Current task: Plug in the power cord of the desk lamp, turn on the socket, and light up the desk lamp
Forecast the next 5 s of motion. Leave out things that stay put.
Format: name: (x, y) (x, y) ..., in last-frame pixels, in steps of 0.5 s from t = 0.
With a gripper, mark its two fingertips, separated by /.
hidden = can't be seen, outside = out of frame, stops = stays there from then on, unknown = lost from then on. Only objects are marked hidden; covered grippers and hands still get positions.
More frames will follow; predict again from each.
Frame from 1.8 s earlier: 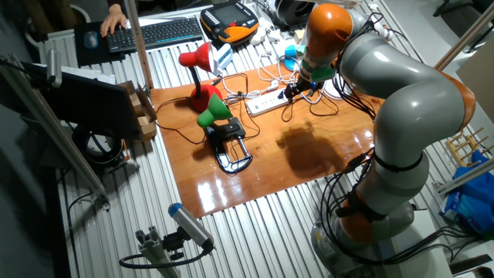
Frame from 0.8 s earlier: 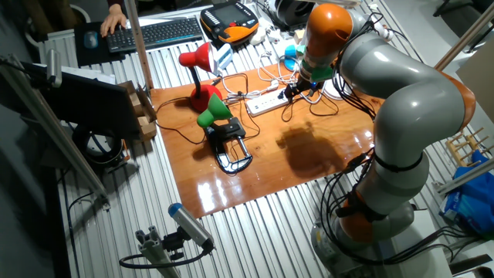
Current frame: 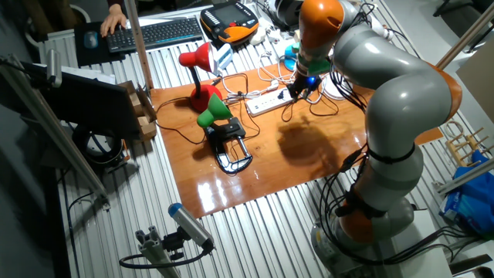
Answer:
gripper: (294, 101)/(303, 99) (295, 102)/(296, 102) (291, 105)/(291, 105) (286, 105)/(286, 105) (280, 105)/(280, 105) (276, 104)/(276, 104) (271, 105)/(271, 105) (268, 109)/(268, 109) (268, 111)/(268, 111) stops

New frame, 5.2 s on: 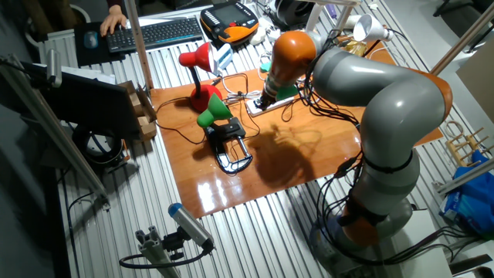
gripper: (261, 108)/(261, 108) (256, 104)/(256, 104) (254, 98)/(254, 98) (253, 95)/(253, 95) (253, 95)/(253, 95) (253, 95)/(253, 95) (253, 95)/(253, 95) (249, 89)/(249, 89) (250, 87)/(250, 87) (247, 86)/(247, 86) (243, 88)/(243, 88)

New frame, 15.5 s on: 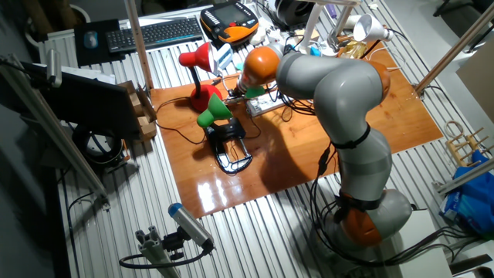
black power plug: (239, 95) (239, 94) (239, 90) (244, 86) (247, 86) (249, 86) (250, 87) (252, 87) stops
gripper: (236, 96)/(239, 95) (236, 95)/(238, 95) (238, 89)/(241, 88) (244, 85)/(246, 84) (246, 86)/(248, 85) (248, 86)/(250, 85) (250, 86)/(252, 85) (252, 87)/(254, 86) (252, 87)/(254, 87) stops

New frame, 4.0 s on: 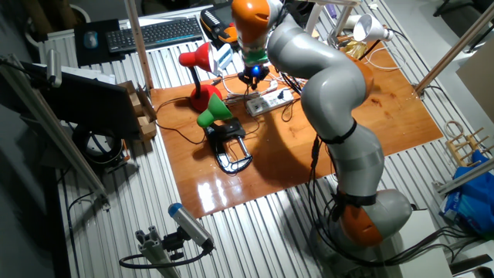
black power plug: (254, 87) (255, 88) (256, 89) (256, 90) (257, 90) (258, 90) (263, 91) (268, 92) (271, 93) stops
gripper: (252, 87)/(254, 87) (253, 88)/(255, 88) (254, 89)/(257, 89) (255, 89)/(257, 90) (255, 89)/(257, 89) (257, 90)/(260, 90) (263, 91)/(265, 91) (266, 91)/(268, 92) (269, 93)/(271, 94) (270, 93)/(272, 95) (273, 94)/(274, 96)

